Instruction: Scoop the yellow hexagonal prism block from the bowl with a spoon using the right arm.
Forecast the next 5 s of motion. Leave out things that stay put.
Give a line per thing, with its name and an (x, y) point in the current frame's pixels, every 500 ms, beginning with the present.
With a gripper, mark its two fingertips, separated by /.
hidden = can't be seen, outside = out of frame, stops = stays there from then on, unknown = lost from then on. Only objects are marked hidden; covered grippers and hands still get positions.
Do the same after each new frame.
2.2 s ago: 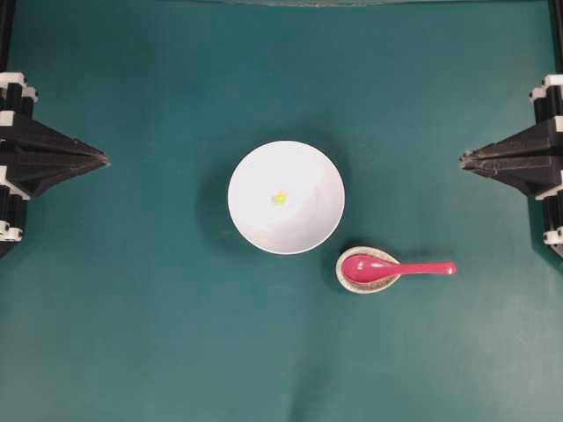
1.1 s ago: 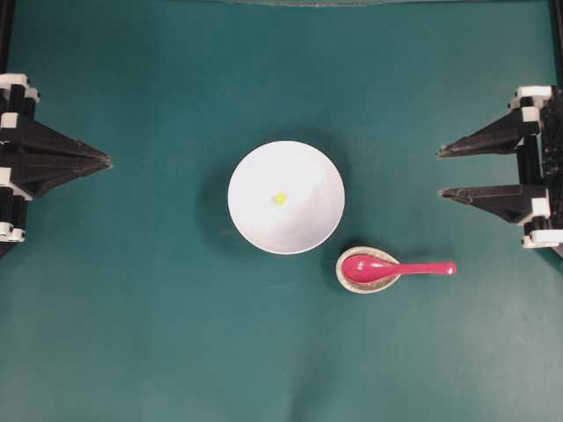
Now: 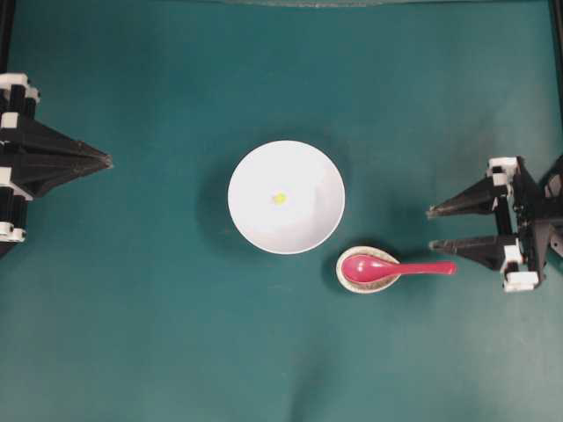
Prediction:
red soup spoon: (392, 269) (392, 269) (392, 269) (392, 269) (392, 269) (392, 269) (392, 268) (394, 264) (393, 248) (380, 222) (363, 200)
robot's right gripper: (444, 257)/(437, 204) (431, 277)/(425, 226) (416, 288)/(412, 238) (418, 293)/(413, 244) (417, 291)/(413, 242) (415, 288)/(411, 246) (413, 283)/(411, 252) (418, 284)/(414, 251) (417, 268)/(414, 234) (394, 234)/(394, 201) (384, 213)/(383, 180)

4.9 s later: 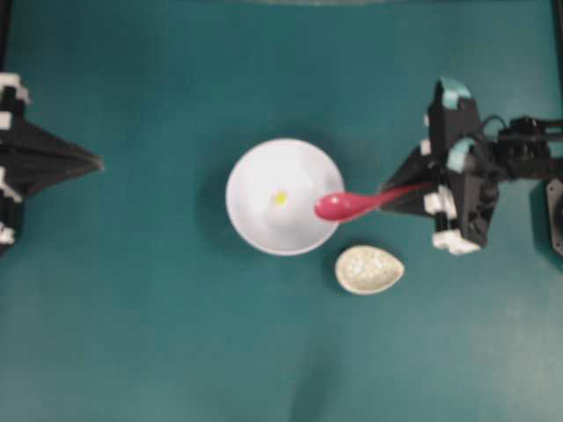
red soup spoon: (368, 201) (334, 195) (319, 196) (309, 195) (286, 187) (277, 176) (293, 168) (321, 181) (321, 193) (318, 207) (305, 209)
yellow hexagonal block: (280, 199) (280, 199) (280, 199) (276, 199) (267, 201) (282, 204) stops
robot's right gripper: (387, 217)/(386, 184) (357, 207)/(357, 176) (342, 204)/(342, 174) (330, 202)/(331, 173) (314, 197)/(316, 168) (298, 187)/(301, 157) (329, 176)/(329, 141) (355, 189)/(356, 156) (347, 207)/(353, 178) (339, 218)/(344, 189) (325, 219)/(331, 191)

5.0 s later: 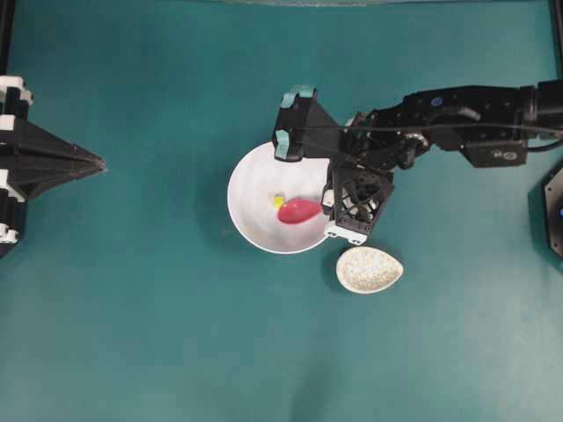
red soup spoon: (306, 209) (277, 192) (285, 183) (318, 181) (333, 192) (326, 202) (309, 209) (287, 203) (269, 189) (301, 188) (315, 191)
robot's right gripper: (326, 219)/(331, 191) (296, 199)/(301, 170) (298, 188)/(302, 157) (353, 192)/(356, 159) (356, 200)/(358, 168) (346, 207)/(348, 176) (329, 215)/(330, 185) (304, 213)/(305, 183) (293, 199)/(294, 166) (329, 197)/(329, 163) (341, 196)/(343, 164)

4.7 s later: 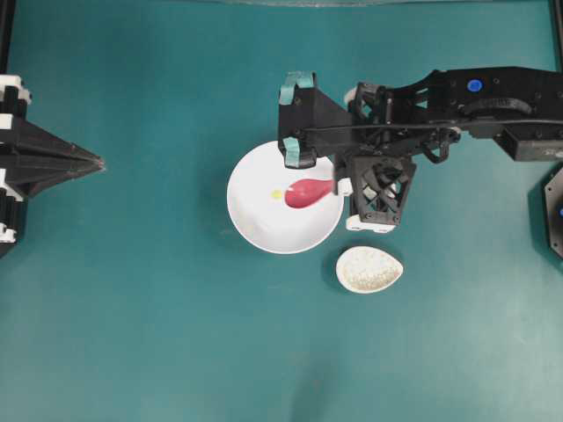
red soup spoon: (315, 191) (316, 192) (307, 192) (294, 192) (272, 187) (297, 187) (317, 188) (317, 194) (313, 198) (296, 196) (281, 194)
yellow hexagonal block: (277, 194) (277, 194) (272, 196) (262, 198) (282, 203) (286, 201) (289, 200) (289, 200) (285, 199) (268, 196) (258, 193)
robot's right gripper: (337, 198)/(338, 165) (336, 199)/(337, 167) (326, 201)/(328, 170) (314, 201)/(316, 171) (293, 197)/(296, 166) (300, 188)/(302, 156) (347, 195)/(351, 163) (354, 204)/(359, 173) (338, 208)/(344, 179) (315, 206)/(321, 176) (294, 201)/(301, 172)

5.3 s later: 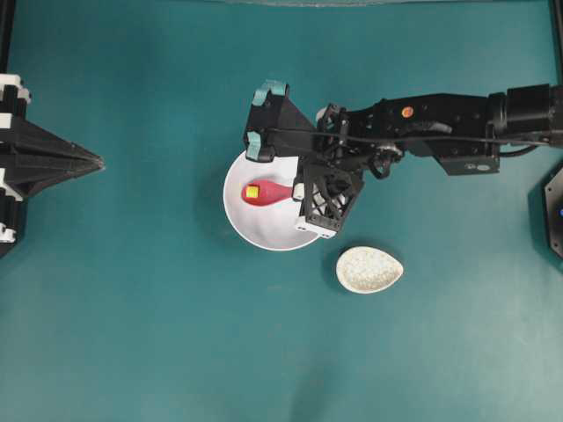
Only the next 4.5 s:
red soup spoon: (272, 193) (268, 192) (265, 191) (273, 180) (282, 169) (286, 163) (287, 161) (287, 160) (290, 153) (293, 149)
yellow hexagonal block: (252, 192) (252, 191) (252, 190) (257, 179) (263, 168) (266, 162) (266, 160) (266, 159) (269, 152) (270, 148)
robot's right gripper: (295, 204)/(301, 175) (295, 209)/(301, 181) (292, 206)/(298, 177) (293, 198)/(299, 167) (311, 185)/(316, 151) (317, 179)/(322, 144) (317, 177)/(322, 143) (317, 175)/(322, 141) (323, 169)/(328, 133) (326, 166)/(331, 130)

